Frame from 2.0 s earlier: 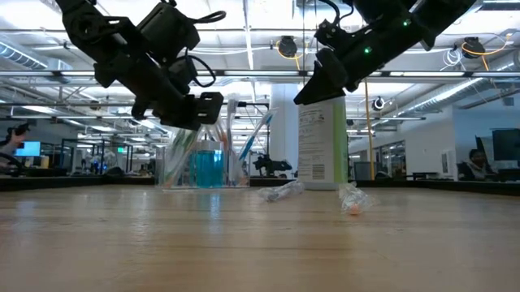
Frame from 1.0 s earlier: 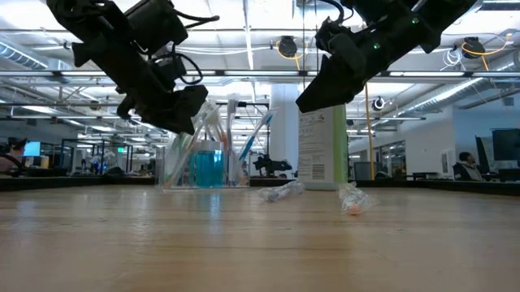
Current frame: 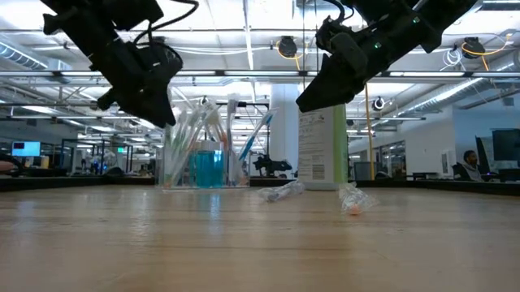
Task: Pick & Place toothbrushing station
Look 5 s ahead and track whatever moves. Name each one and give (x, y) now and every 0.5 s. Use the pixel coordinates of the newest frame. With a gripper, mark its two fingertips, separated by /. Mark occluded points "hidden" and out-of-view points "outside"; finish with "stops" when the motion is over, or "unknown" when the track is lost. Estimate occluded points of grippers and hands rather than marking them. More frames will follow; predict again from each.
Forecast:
wrapped orange toothbrush: (353, 200) (353, 200) (353, 200) (353, 200) (353, 200) (354, 200) (354, 200) (376, 198) (351, 136) (300, 61) (256, 7)
robot's left gripper: (167, 128)/(175, 126) (167, 122)/(176, 119) (169, 104)/(176, 99) (165, 75)/(170, 68) (168, 88)/(174, 82) (169, 95)/(175, 89) (169, 95)/(175, 89) (169, 95)/(175, 89) (169, 95)/(175, 89) (170, 94)/(175, 89) (172, 91)/(178, 86)
robot's right gripper: (298, 103)/(302, 109) (298, 102)/(302, 109) (298, 102)/(302, 109) (299, 109)/(303, 116) (325, 138)/(331, 148) (348, 175)/(360, 180) (343, 193)/(358, 200) (346, 208)/(350, 209) (321, 142)/(321, 143) (266, 4)/(266, 4) outside

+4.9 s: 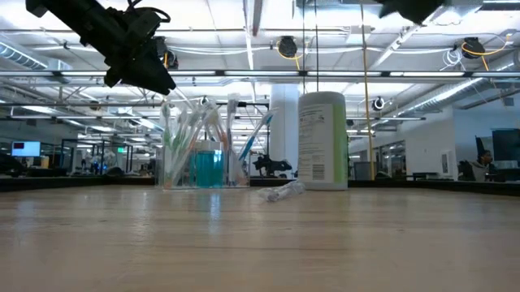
wrapped orange toothbrush: (258, 2) (244, 29) (225, 92) (225, 117) (227, 127) (230, 134) (232, 141) stops
robot's left gripper: (170, 93)/(176, 88) (180, 82)/(185, 76) (185, 74)/(189, 69) (185, 75)/(189, 69) (185, 75)/(189, 69) (185, 75)/(189, 69) (184, 75)/(189, 69) (184, 76)/(189, 69) (185, 76)/(190, 68) (231, 86)/(234, 76) (240, 103)/(244, 93)
robot's right gripper: outside outside (222, 61)/(222, 61) (221, 83)/(221, 83) (230, 95)/(230, 95) (233, 128)/(233, 128) (236, 127)/(239, 126) (234, 129)/(242, 127) (265, 121)/(273, 120) (305, 147)/(309, 149) (304, 146)/(312, 152)

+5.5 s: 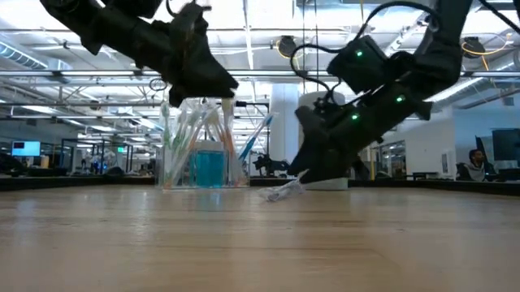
wrapped gray toothbrush: (282, 191) (297, 190) (321, 172) (311, 97) (287, 77) (264, 57) (238, 50) (211, 61) (183, 71) (168, 87) (173, 112)
robot's left gripper: (236, 93)/(240, 84) (227, 83)/(230, 73) (227, 83)/(229, 74) (227, 82)/(229, 72) (243, 33)/(243, 23) (247, 29)/(245, 8) (246, 28)/(245, 18) (241, 50)/(241, 48) (208, 57)/(208, 57) (175, 84)/(175, 84) (183, 135)/(184, 135)
robot's right gripper: (294, 175)/(306, 182) (285, 194)/(296, 195) (286, 186)/(287, 186) (277, 65)/(277, 66) outside (225, 6)/(225, 6) (223, 11)/(223, 11) (222, 30)/(223, 35) (240, 37)/(243, 47) (253, 56)/(255, 65) (253, 55)/(255, 64)

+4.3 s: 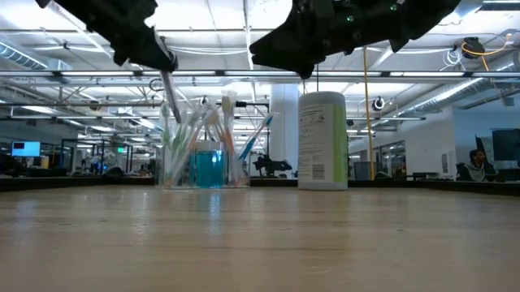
wrapped gray toothbrush: (167, 78) (171, 102) (175, 126) (178, 140) stops
robot's left gripper: (176, 68)/(176, 67) (180, 118)/(180, 118) (183, 144)/(185, 144) (175, 132)/(182, 131) (154, 93)/(160, 88) (144, 24)/(144, 23) (143, 10)/(143, 9) (138, 33)/(138, 33) (138, 76)/(138, 76) (137, 83)/(137, 83) (138, 81)/(137, 80)
robot's right gripper: (250, 48)/(252, 58) (253, 55)/(255, 64) (253, 56)/(255, 65) (253, 57)/(255, 65) (271, 57)/(271, 65) outside (377, 9)/(377, 9) (392, 52)/(392, 52) (395, 89)/(395, 89) (393, 102)/(393, 102) (393, 104)/(393, 104)

